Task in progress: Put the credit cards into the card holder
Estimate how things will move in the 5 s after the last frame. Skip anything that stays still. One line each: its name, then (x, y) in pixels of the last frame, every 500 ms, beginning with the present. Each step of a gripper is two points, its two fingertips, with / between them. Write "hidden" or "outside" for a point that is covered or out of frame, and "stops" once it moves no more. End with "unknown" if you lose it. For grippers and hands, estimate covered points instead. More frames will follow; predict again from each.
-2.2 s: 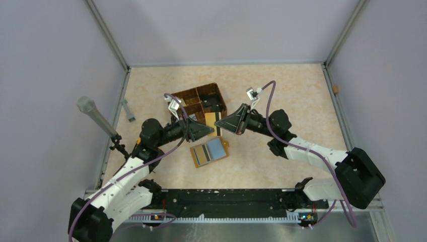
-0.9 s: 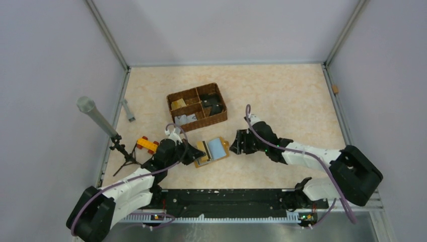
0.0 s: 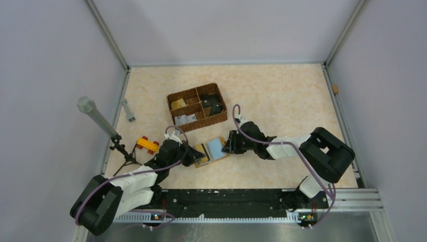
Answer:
gold credit card with black stripe: (202, 153) (202, 153) (202, 153) (203, 152) (205, 152) (206, 152) (206, 151) (207, 151) (207, 151) (209, 151) (212, 150)
robot's left gripper: (204, 155)/(204, 155) (205, 155)/(205, 155) (205, 155)/(205, 155) (206, 154)/(206, 154) (207, 154)/(207, 154) (207, 154)/(207, 154) (208, 154)/(208, 154) (209, 154)/(211, 153) (203, 154)/(210, 148) (205, 153)/(211, 148) (208, 151)/(215, 146)

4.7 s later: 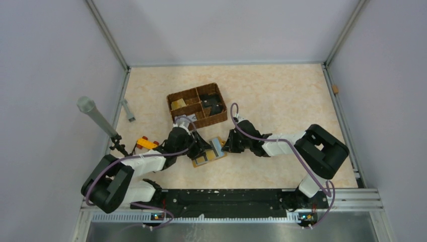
gold credit card with black stripe: (210, 150) (212, 149) (216, 148) (218, 148) (218, 147) (218, 146) (219, 144) (216, 145) hidden hidden hidden
orange folding card holder: (208, 152) (209, 151) (210, 150) (211, 149) (211, 149) (211, 149) (213, 146) (210, 146) (201, 146) (200, 144) (197, 144)
robot's left gripper: (206, 152)/(212, 147) (209, 150)/(216, 146) (213, 149)/(220, 145) (214, 148)/(223, 142) (198, 144)/(213, 139) (189, 155)/(200, 150) (199, 153)/(204, 151) (200, 151)/(207, 147) (182, 148)/(191, 142) (178, 151)/(187, 143) (180, 152)/(190, 144)
robot's right gripper: (223, 149)/(223, 149) (222, 148)/(225, 148) (221, 148)/(225, 148) (222, 147)/(226, 148) (225, 148)/(229, 149) (222, 150)/(227, 150) (221, 147)/(225, 147) (211, 147)/(216, 146) (200, 154)/(210, 149) (196, 147)/(204, 144) (194, 148)/(201, 145)

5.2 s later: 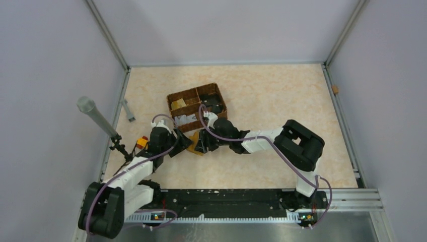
orange folding card holder: (196, 144) (197, 143) (200, 141) (209, 134) (218, 128) (222, 125) (223, 124) (222, 122) (228, 125) (231, 129) (230, 131)
robot's left gripper: (183, 148)/(192, 142) (187, 144)/(193, 142) (189, 143)/(192, 141) (187, 143)/(195, 139) (199, 126)/(212, 129) (219, 131)/(234, 140) (228, 132)/(228, 132) (220, 127)/(220, 127) (228, 128)/(229, 128) (226, 132)/(226, 132) (224, 134)/(229, 137)
robot's right gripper: (195, 149)/(202, 145) (209, 142)/(216, 141) (201, 137)/(207, 138) (203, 136)/(204, 136) (221, 129)/(222, 129) (232, 125)/(232, 125) (231, 122)/(236, 125) (250, 109)/(267, 114) (240, 126)/(250, 122) (233, 122)/(238, 118) (229, 122)/(229, 122)

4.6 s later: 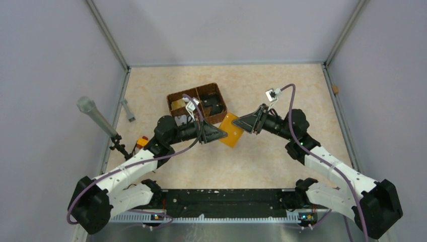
orange folding card holder: (231, 130) (229, 132) (228, 134) (227, 136) (226, 135) (225, 137) (223, 140) (218, 140) (212, 139) (210, 142) (210, 143)
robot's left gripper: (227, 133)/(227, 133) (225, 134)/(230, 137) (231, 136)/(232, 136) (229, 135)/(229, 135) (228, 135)/(228, 135) (227, 136)/(229, 136) (228, 140)/(229, 139) (224, 141)/(225, 141) (218, 140)/(219, 140) (218, 145)/(218, 146) (216, 144)/(216, 145)
robot's right gripper: (232, 121)/(234, 120) (229, 124)/(229, 124) (228, 123)/(237, 120) (234, 131)/(242, 131) (230, 132)/(236, 132) (228, 131)/(231, 131) (225, 133)/(228, 134) (236, 119)/(245, 119) (232, 137)/(236, 130) (222, 143)/(223, 138) (224, 140)/(224, 140)

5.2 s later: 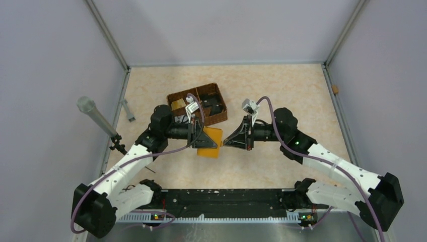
orange folding card holder: (209, 142) (209, 143) (209, 144) (211, 142) (215, 140) (210, 136) (199, 130) (198, 130) (198, 130) stops
robot's left gripper: (216, 144)/(217, 144) (216, 145)/(216, 145) (216, 146)/(216, 147) (215, 146)/(215, 151) (215, 147)/(215, 149) (208, 139)/(209, 140) (198, 135)/(199, 136) (198, 135)/(199, 136) (197, 136)/(199, 136) (196, 135)/(198, 135) (194, 134)/(196, 135)
robot's right gripper: (223, 142)/(223, 142) (216, 139)/(219, 130) (213, 139)/(216, 132) (216, 132)/(216, 131) (219, 136)/(219, 135) (221, 123)/(228, 119) (214, 121)/(221, 121) (207, 123)/(211, 124) (205, 123)/(207, 124) stops

